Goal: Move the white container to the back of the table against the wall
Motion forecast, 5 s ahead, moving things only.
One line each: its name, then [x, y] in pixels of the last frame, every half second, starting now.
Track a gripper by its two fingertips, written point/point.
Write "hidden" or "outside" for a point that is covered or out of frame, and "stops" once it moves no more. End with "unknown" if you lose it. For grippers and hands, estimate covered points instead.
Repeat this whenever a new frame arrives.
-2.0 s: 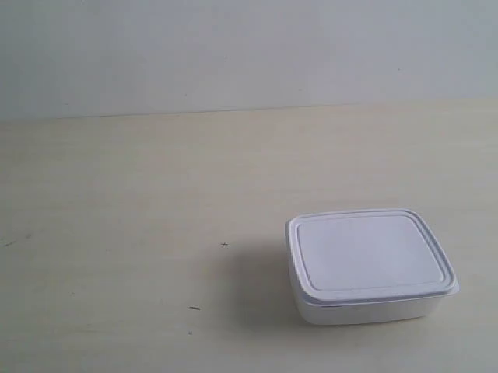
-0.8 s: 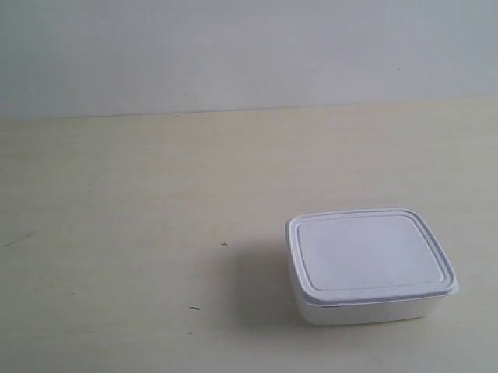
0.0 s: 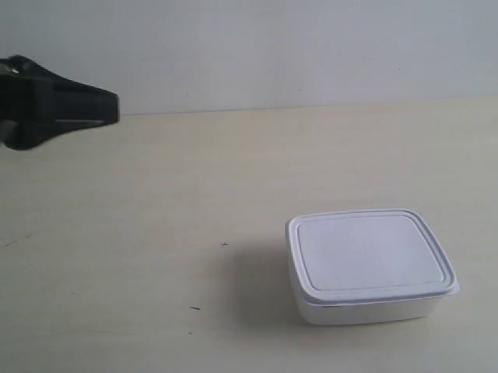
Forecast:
white lidded plastic container: [370, 266] [370, 266] [370, 266] [370, 266] [370, 266] [370, 266] [370, 266] [369, 262] [366, 251] [362, 240] [357, 227]
robot's left gripper: [124, 108]/[125, 108] [278, 239]/[279, 240] [298, 335]/[299, 336] [323, 340]/[324, 340] [347, 354]/[348, 355] [359, 351]/[359, 352] [353, 341]/[354, 341] [334, 333]/[335, 333] [339, 310]/[339, 310] [330, 287]/[331, 288] [327, 275]/[328, 275]
robot's right gripper: outside [448, 213]/[449, 213] [449, 337]/[450, 337] [457, 336]/[457, 336] [438, 342]/[439, 342] [443, 336]/[444, 335] [440, 327]/[440, 327] [424, 321]/[424, 321] [412, 298]/[412, 298] [410, 280]/[410, 280] [396, 277]/[396, 277]

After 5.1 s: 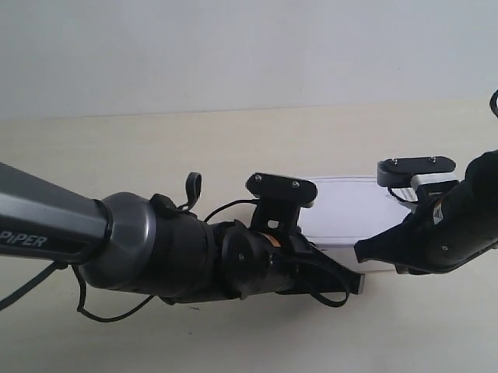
white lidded plastic container: [356, 225] [350, 208] [340, 192] [337, 181] [339, 170] [336, 160] [331, 152] [327, 145] [325, 135] [319, 132] [319, 127]
robot's left gripper: [321, 267]/[322, 267] [327, 254]/[328, 254] [315, 224]/[315, 224] [309, 213]/[309, 214] [317, 207]/[318, 207] [313, 195]/[313, 196] [304, 174]/[304, 174] [309, 171]/[310, 171] [303, 157]/[304, 157] [295, 150]/[295, 150] [298, 159]/[298, 159]
robot's right gripper: [397, 269]/[397, 268] [392, 246]/[392, 246] [376, 229]/[376, 229] [366, 217]/[366, 217] [381, 196]/[381, 196] [376, 199]/[376, 199] [366, 183]/[366, 183] [361, 180]/[361, 180] [355, 159]/[355, 159] [347, 165]/[347, 165] [334, 146]/[334, 146]

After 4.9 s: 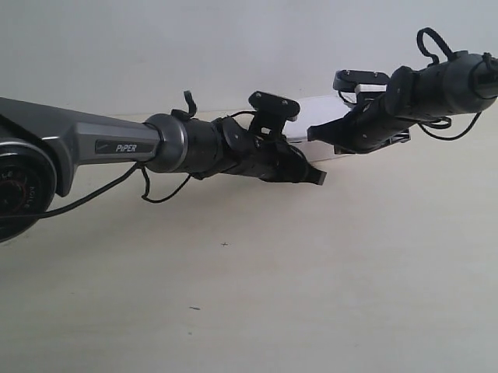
white lidded plastic container: [320, 128] [316, 124] [310, 119] [305, 114] [300, 112] stops
robot's left gripper: [300, 166]/[301, 166] [292, 146]/[293, 146] [294, 149]/[295, 150] [295, 152]/[296, 153] [295, 152]/[296, 153] [295, 153]/[296, 153] [301, 173]/[301, 173] [270, 168]/[271, 168] [249, 106]/[250, 107] outside outside
robot's right gripper: [335, 151]/[336, 151] [332, 149]/[333, 149] [324, 138]/[324, 138] [313, 132]/[313, 132] [308, 134]/[308, 134] [307, 142]/[307, 142] [308, 143]/[308, 143] [326, 125]/[327, 125] [419, 47]/[420, 47] outside outside

